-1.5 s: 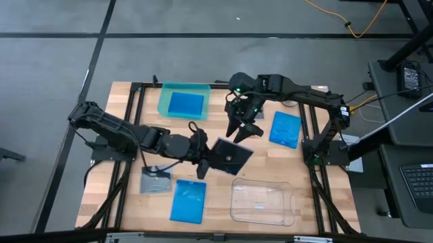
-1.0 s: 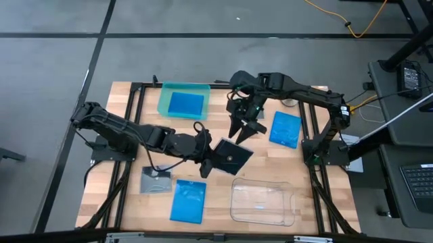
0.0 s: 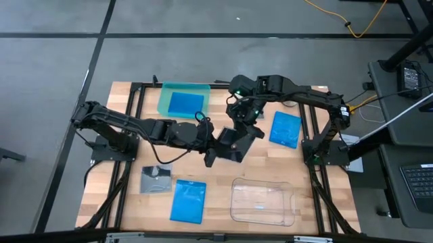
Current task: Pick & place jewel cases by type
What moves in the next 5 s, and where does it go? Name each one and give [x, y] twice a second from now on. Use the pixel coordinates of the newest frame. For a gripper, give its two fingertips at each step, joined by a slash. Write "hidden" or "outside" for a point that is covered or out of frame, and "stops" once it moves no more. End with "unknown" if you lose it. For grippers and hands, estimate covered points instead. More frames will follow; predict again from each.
black CD jewel case: [235, 144] [247, 156] [259, 167] [262, 190] [261, 205] [258, 203] [258, 206] [257, 202] stops
robot's left gripper: [228, 147]/[228, 148] [214, 159]/[216, 165] [202, 160]/[204, 166] [197, 161]/[199, 167] [195, 169]/[196, 175] [194, 171]/[195, 178] [195, 167]/[197, 174] [195, 166]/[197, 173] [195, 165]/[197, 172] [195, 158]/[198, 165] [193, 129]/[198, 134]
robot's right gripper: [233, 143]/[233, 142] [240, 144]/[240, 144] [259, 161]/[259, 161] [260, 192]/[260, 191] [256, 202]/[256, 202] [256, 200]/[257, 199] [258, 201]/[259, 199] [253, 184]/[253, 180] [252, 149]/[253, 146] [271, 131]/[272, 128] [273, 129]/[275, 127]

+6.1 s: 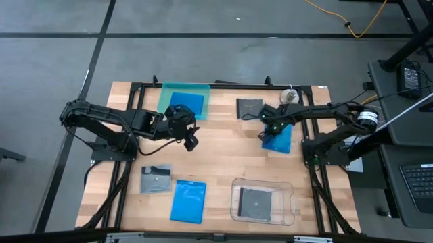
blue Blu-ray case: [277, 135] [250, 150] [236, 155] [233, 153] [233, 153] [233, 153] [231, 153] [220, 154] [214, 155] stops
robot's left gripper: [195, 122]/[199, 127] [195, 118]/[198, 124] [195, 118]/[199, 124] [188, 119]/[192, 124] [186, 119]/[191, 123] [197, 130]/[201, 133] [198, 140]/[202, 142] [196, 143]/[203, 145] [196, 154]/[203, 156] [199, 162]/[206, 162] [200, 158]/[207, 159]
robot's right gripper: [268, 136]/[268, 135] [243, 155]/[243, 155] [221, 149]/[221, 148] [240, 142]/[240, 142] [259, 150]/[259, 150] [254, 153]/[254, 153] [249, 152]/[249, 152] [235, 152]/[235, 152] [227, 151]/[227, 151] stops

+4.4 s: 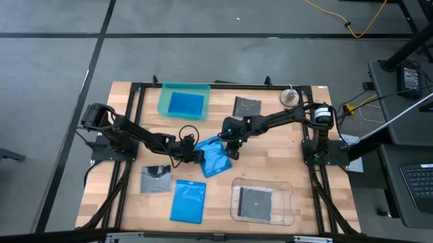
blue Blu-ray case: [213, 157] [213, 154] [212, 152] [212, 150] [211, 148] [206, 149] [206, 149] [206, 149] [206, 150] [205, 153] [207, 156]
robot's left gripper: [197, 161]/[205, 162] [200, 159]/[207, 160] [200, 147]/[206, 148] [200, 147]/[207, 149] [202, 140]/[208, 143] [188, 143]/[195, 145] [188, 158]/[189, 160] [196, 166]/[196, 166] [202, 171]/[202, 171] [195, 171]/[195, 171] [191, 169]/[191, 169]
robot's right gripper: [228, 151]/[228, 151] [227, 151]/[227, 151] [227, 151]/[227, 151] [227, 151]/[227, 151] [226, 150]/[226, 150] [225, 150]/[225, 150] [226, 150]/[226, 150] [221, 137]/[221, 137] [217, 130]/[217, 129] [217, 140]/[217, 140] [224, 150]/[224, 150]

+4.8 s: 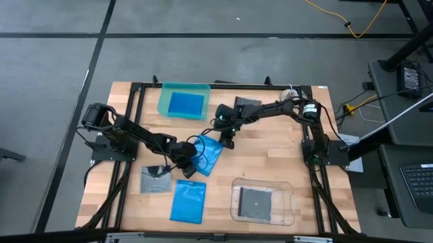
blue Blu-ray case: [205, 155] [209, 156] [212, 146] [210, 146] [210, 147] [210, 148] [209, 147] stops
robot's left gripper: [192, 170]/[192, 170] [190, 160]/[190, 160] [198, 138]/[198, 138] [197, 141]/[197, 141] [193, 153]/[193, 153] [193, 148]/[193, 148] [194, 141]/[194, 141] [181, 136]/[181, 136] [184, 140]/[189, 143] [193, 148]/[200, 150] [197, 141]/[203, 143]
robot's right gripper: [220, 145]/[220, 145] [230, 158]/[230, 158] [224, 160]/[224, 160] [222, 134]/[222, 134] [224, 130]/[224, 130] [225, 144]/[225, 144] [225, 150]/[225, 150] [225, 149]/[225, 149] stops

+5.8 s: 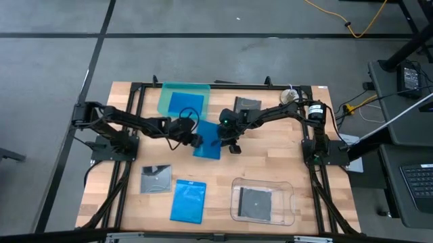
blue Blu-ray case: [208, 140] [206, 132] [197, 117] [187, 107] [183, 111] [186, 117] [189, 123] [191, 132] [191, 142] [188, 100] [184, 79]
robot's left gripper: [200, 142]/[202, 142] [200, 137]/[201, 138] [192, 120]/[192, 120] [181, 108]/[181, 109] [178, 115]/[178, 117] [181, 123]/[181, 124] [177, 117]/[178, 118] [180, 128]/[180, 128] [180, 137]/[180, 137] [181, 112]/[182, 113] [180, 82]/[180, 83]
robot's right gripper: [222, 146]/[222, 146] [225, 141]/[225, 141] [226, 120]/[226, 120] [229, 115]/[229, 115] [228, 122]/[228, 122] [227, 122]/[227, 122] [227, 121]/[227, 121] [227, 122]/[227, 121] [227, 122]/[227, 122] [228, 122]/[228, 122] [228, 126]/[228, 126]

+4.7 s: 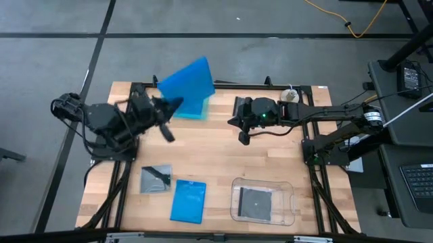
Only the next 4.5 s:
blue Blu-ray case: [187, 84] [183, 76] [183, 73] [181, 84] [188, 95] [192, 98] [197, 101] [199, 101] [191, 91] [184, 82]
robot's left gripper: [182, 96]/[183, 97] [174, 77]/[175, 78] [177, 81]/[178, 81] [171, 92]/[171, 92] [175, 99]/[176, 100] [178, 103]/[179, 104] [190, 106]/[190, 107] [175, 104]/[176, 107] [146, 91]/[148, 93] [143, 87]/[145, 90]
robot's right gripper: [228, 123]/[228, 123] [230, 126]/[230, 126] [238, 123]/[238, 123] [233, 105]/[233, 104] [222, 86]/[222, 75] [210, 95]/[209, 85] [207, 103]/[205, 96] [207, 98]/[207, 96] [213, 86]/[214, 85] [194, 75]/[195, 75]

